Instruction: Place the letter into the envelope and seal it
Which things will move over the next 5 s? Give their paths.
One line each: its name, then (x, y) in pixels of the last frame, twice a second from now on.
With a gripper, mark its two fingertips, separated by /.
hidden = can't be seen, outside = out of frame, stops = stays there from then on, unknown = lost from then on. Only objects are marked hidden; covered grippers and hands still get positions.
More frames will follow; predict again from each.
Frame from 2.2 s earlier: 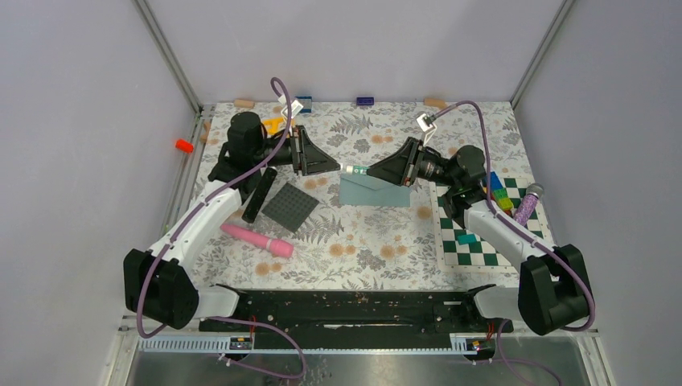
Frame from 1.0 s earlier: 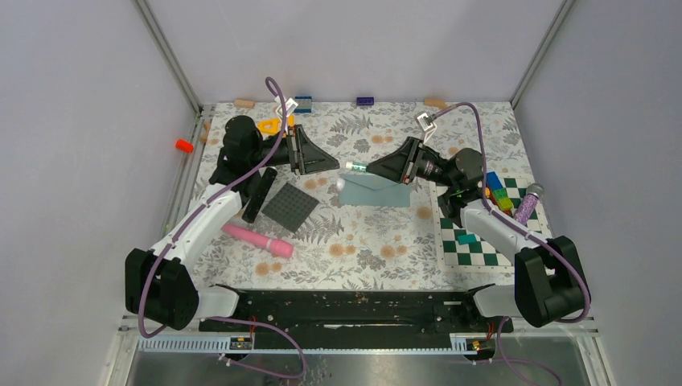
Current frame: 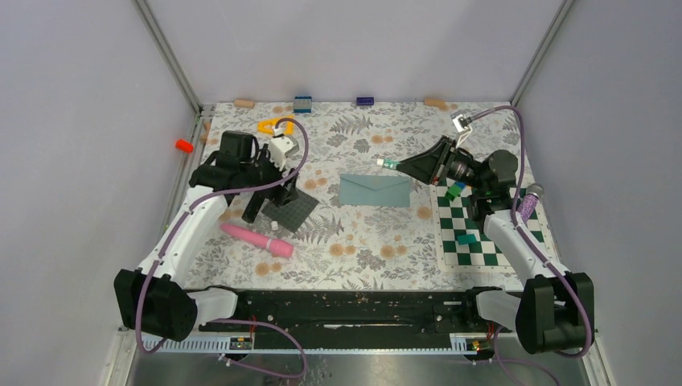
green and white glue stick: (389, 164) (389, 166) (389, 168) (389, 168) (389, 168) (389, 168) (389, 173) (423, 162) (457, 151) (467, 150) (469, 150)
small white cap: (274, 225) hidden hidden hidden hidden hidden (341, 215) hidden hidden hidden hidden
robot's left gripper: (284, 180)/(299, 196) (269, 205)/(281, 218) (270, 216)/(278, 227) (271, 218)/(277, 227) (272, 222)/(276, 227) (290, 197)/(294, 202) (319, 190)/(325, 204) (343, 194)/(347, 212) (363, 192)/(346, 212) (397, 208)/(374, 218) (409, 214)/(390, 219)
robot's right gripper: (397, 165)/(398, 163) (397, 170)/(398, 168) (397, 170)/(398, 168) (397, 170)/(397, 168) (397, 170)/(397, 168) (397, 170)/(397, 168) (396, 174)/(397, 172) (433, 161)/(436, 159) (465, 153)/(469, 152) (476, 152)/(480, 152) (475, 154)/(479, 153)

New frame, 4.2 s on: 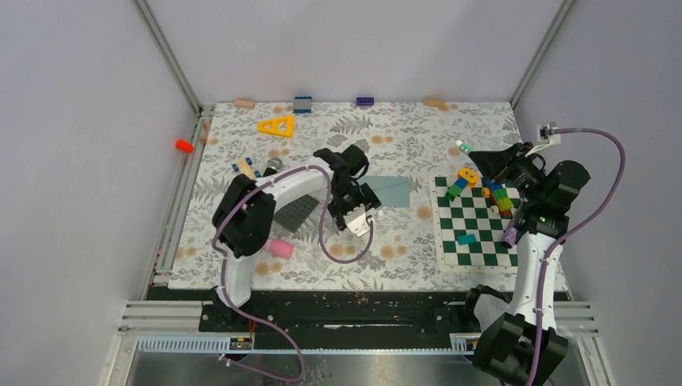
green and white glue stick: (466, 149) (467, 150) (468, 153) (464, 167) hidden hidden hidden hidden hidden hidden hidden
small white cap: hidden hidden hidden (429, 212) (423, 212) (420, 212) (422, 212) (426, 212) (430, 212) (426, 212) (412, 212)
robot's left gripper: (371, 206)/(349, 220) (406, 209)/(383, 218) (409, 214)/(390, 219) (400, 215)/(380, 227) (405, 208)/(387, 223) (400, 211)/(383, 226) (384, 209)/(369, 225) (384, 208)/(368, 224) (382, 210)/(366, 226) stops
robot's right gripper: (472, 152)/(476, 151) (476, 153)/(480, 152) (475, 154)/(479, 154) (461, 177)/(465, 178) (445, 203)/(451, 203) (434, 202)/(439, 201) (426, 201)/(431, 199) (430, 196)/(435, 194) (439, 203)/(444, 201) (434, 211)/(439, 208) (429, 208)/(434, 205)

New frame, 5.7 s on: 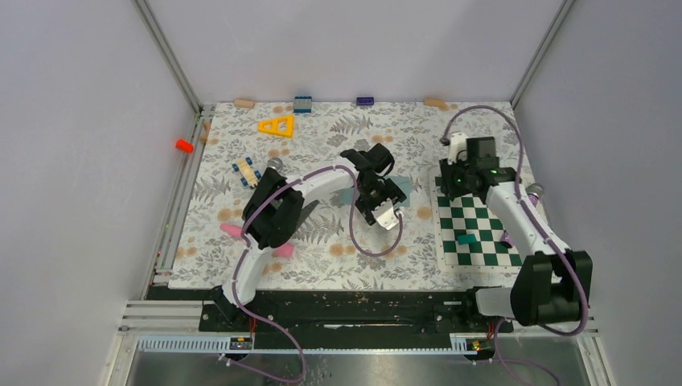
green and white glue stick: hidden hidden (466, 182) (464, 183) (462, 183) (462, 183) (462, 183) (460, 183) (440, 184) (421, 188) (387, 184)
robot's left gripper: (395, 201)/(376, 215) (409, 207)/(388, 214) (404, 204)/(387, 209) (402, 214)/(388, 217) (400, 215)/(388, 217) (400, 213)/(389, 215) (400, 209)/(394, 211) (386, 213)/(381, 219) (348, 213)/(349, 221) (360, 193)/(365, 218) (304, 177)/(317, 198)
robot's right gripper: (442, 190)/(448, 188) (465, 180)/(471, 179) (467, 179)/(473, 178) (467, 179)/(473, 179) (466, 180)/(472, 180) (465, 180)/(471, 180) (465, 180)/(470, 180) (461, 178)/(467, 178) (441, 183)/(446, 182) (424, 188)/(429, 186) (389, 180)/(393, 176)

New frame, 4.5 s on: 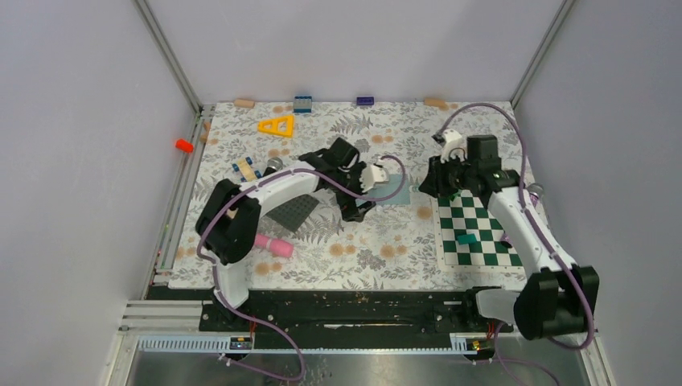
green and white glue stick: (420, 189) (384, 183) (382, 200) stops
robot's left gripper: (357, 195)/(362, 220) (299, 176)/(313, 196) (282, 175)/(298, 194) stops
robot's right gripper: (421, 188)/(426, 186) (386, 182)/(391, 178) (382, 203)/(386, 199) stops

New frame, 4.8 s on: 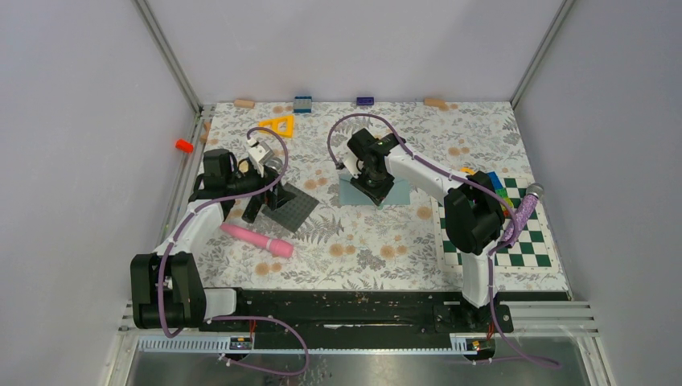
green and white glue stick: (378, 204) (378, 204) (377, 205) (376, 206) (349, 200) (321, 202) (317, 205) (321, 202) (333, 194) (339, 190) (342, 189)
robot's left gripper: (281, 176)/(297, 194) (280, 176)/(297, 194) (280, 176)/(296, 194) (280, 176)/(296, 194) (275, 174)/(291, 191) (293, 179)/(301, 203) (316, 200)/(312, 226) (305, 186)/(301, 211) (301, 160)/(299, 184) (288, 127)/(305, 150) (267, 124)/(293, 143)
robot's right gripper: (379, 204)/(382, 199) (379, 206)/(382, 201) (378, 208)/(381, 203) (374, 207)/(377, 202) (362, 210)/(366, 206) (313, 199)/(316, 197) (312, 198)/(314, 197) (320, 195)/(322, 193) (337, 187)/(340, 183) (346, 183)/(349, 180) (345, 183)/(349, 180)

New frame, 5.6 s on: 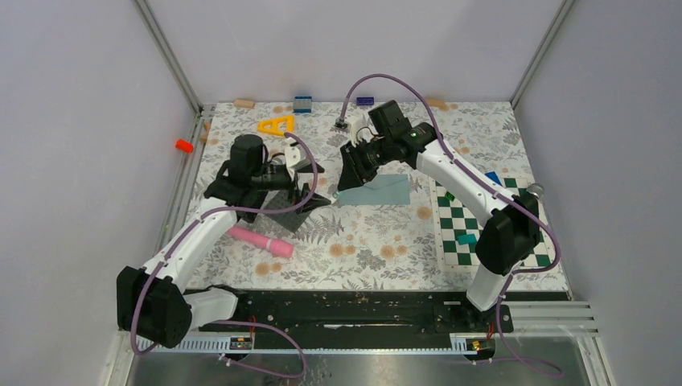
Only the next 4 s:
green and white glue stick: (337, 194) (336, 194) (334, 195) (333, 195) (331, 191) (322, 178) (321, 175) (321, 178) (321, 181)
robot's left gripper: (325, 171)/(332, 201) (335, 187)/(338, 211) (338, 189)/(340, 202) (338, 192)/(339, 196) (336, 191)/(337, 195) (323, 175)/(325, 178) (321, 169)/(325, 171) (320, 178)/(325, 180) (314, 176)/(335, 180)
robot's right gripper: (339, 188)/(342, 185) (338, 190)/(340, 187) (336, 191)/(339, 188) (336, 189)/(339, 186) (343, 184)/(358, 170) (389, 187)/(408, 170) (394, 184)/(414, 167) stops

